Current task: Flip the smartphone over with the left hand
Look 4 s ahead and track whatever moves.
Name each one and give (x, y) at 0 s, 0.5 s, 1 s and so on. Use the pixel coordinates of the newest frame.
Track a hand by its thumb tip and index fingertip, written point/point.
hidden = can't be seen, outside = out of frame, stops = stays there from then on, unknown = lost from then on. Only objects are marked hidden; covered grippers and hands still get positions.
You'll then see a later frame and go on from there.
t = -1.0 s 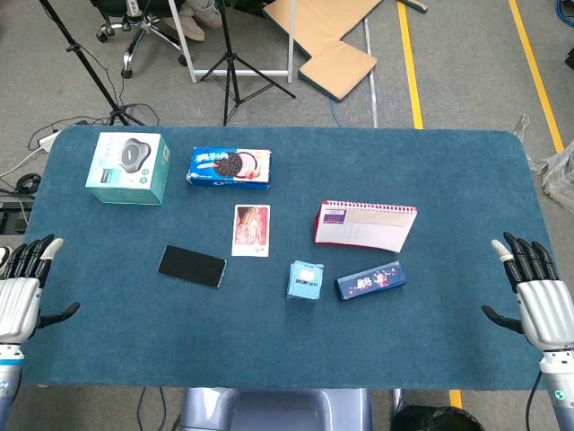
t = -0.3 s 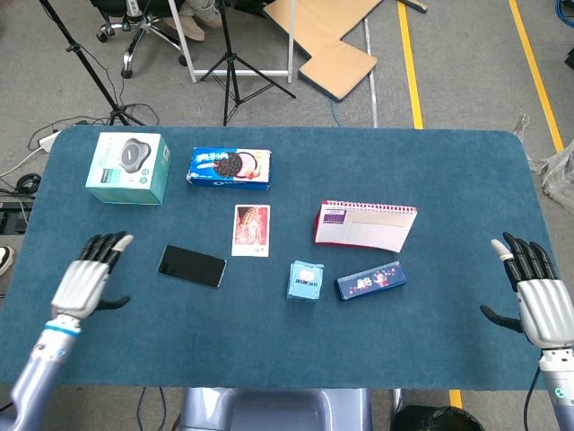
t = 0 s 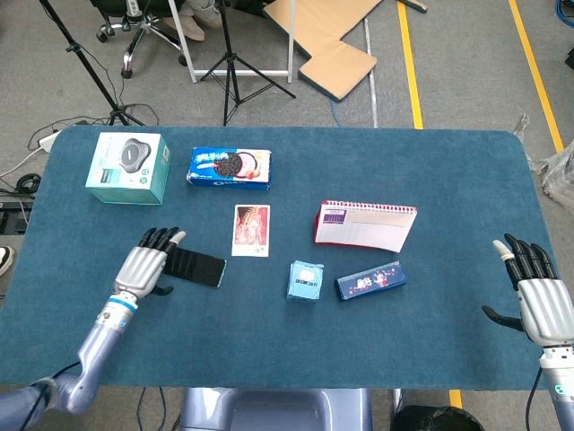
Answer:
left robot hand: (172, 288)/(185, 233) (187, 285)/(204, 230) (188, 284)/(207, 230) (185, 284)/(205, 239) (178, 285)/(198, 256) (182, 273)/(199, 257) (186, 255)/(198, 223) (142, 271)/(143, 210) (85, 300)/(76, 235)

